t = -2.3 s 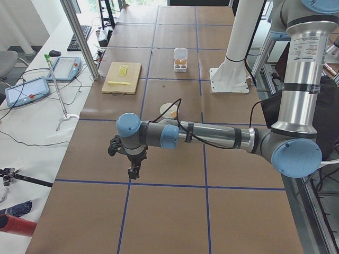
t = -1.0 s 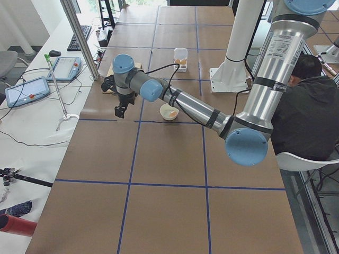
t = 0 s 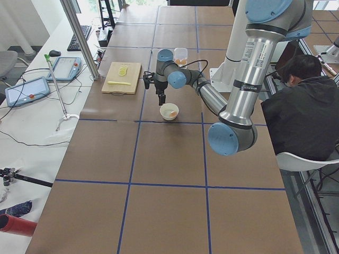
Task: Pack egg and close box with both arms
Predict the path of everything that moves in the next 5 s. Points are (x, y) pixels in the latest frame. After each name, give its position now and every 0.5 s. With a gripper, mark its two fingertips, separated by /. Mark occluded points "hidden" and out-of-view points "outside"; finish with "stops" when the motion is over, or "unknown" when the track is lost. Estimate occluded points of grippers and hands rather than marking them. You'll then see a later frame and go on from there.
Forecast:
robot's left gripper: (160, 105)/(157, 95) (168, 110)/(165, 101) (169, 113)/(165, 105) (171, 115)/(168, 107) (172, 116)/(168, 109) (172, 116)/(168, 109) (172, 118)/(169, 111) (173, 118)/(170, 111) stops

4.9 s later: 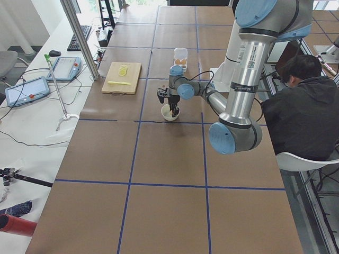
brown egg: (172, 113) (171, 110) (166, 98) (164, 79) (167, 63) (173, 59) (176, 58) (176, 59) (176, 61) stops
robot's left gripper: (174, 117)/(172, 113) (173, 115)/(171, 110) (170, 106)/(167, 102) (163, 84)/(160, 79) (167, 63)/(166, 58) (174, 61)/(175, 55) (174, 61)/(176, 56) stops

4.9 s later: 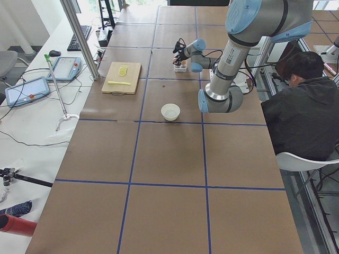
robot's left gripper: (174, 64)/(176, 59) (174, 64)/(176, 59) (173, 65)/(176, 56) (170, 63)/(174, 53) (163, 61)/(167, 52) (151, 64)/(157, 56) (138, 68)/(146, 60) (132, 69)/(140, 59) (130, 71)/(138, 62) (129, 74)/(137, 65) (131, 85)/(139, 75)
robot's right gripper: outside outside outside outside (167, 1)/outside (166, 15)/(166, 12) (173, 33)/(173, 32) (182, 43)/(182, 43) (185, 53)/(185, 53) (180, 60)/(180, 60) (177, 59)/(177, 58)

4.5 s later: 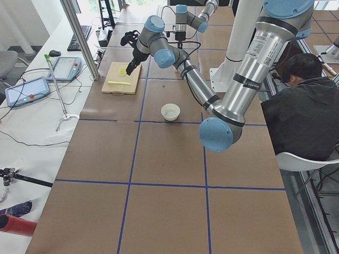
robot's left gripper: (129, 75)/(137, 65) (132, 86)/(140, 76) (129, 112)/(138, 102) (118, 145)/(131, 134) (128, 168)/(141, 154) (129, 178)/(141, 163) (132, 183)/(144, 167) (134, 187)/(145, 170) (135, 189)/(145, 172) (139, 183)/(145, 165) (141, 182)/(145, 163)
robot's right gripper: (180, 60)/(180, 60) (177, 58)/(177, 58) (168, 49)/(169, 46) (161, 31)/(160, 25) (165, 12)/(162, 7) (166, 6)/(165, 1) (168, 4)/outside stops

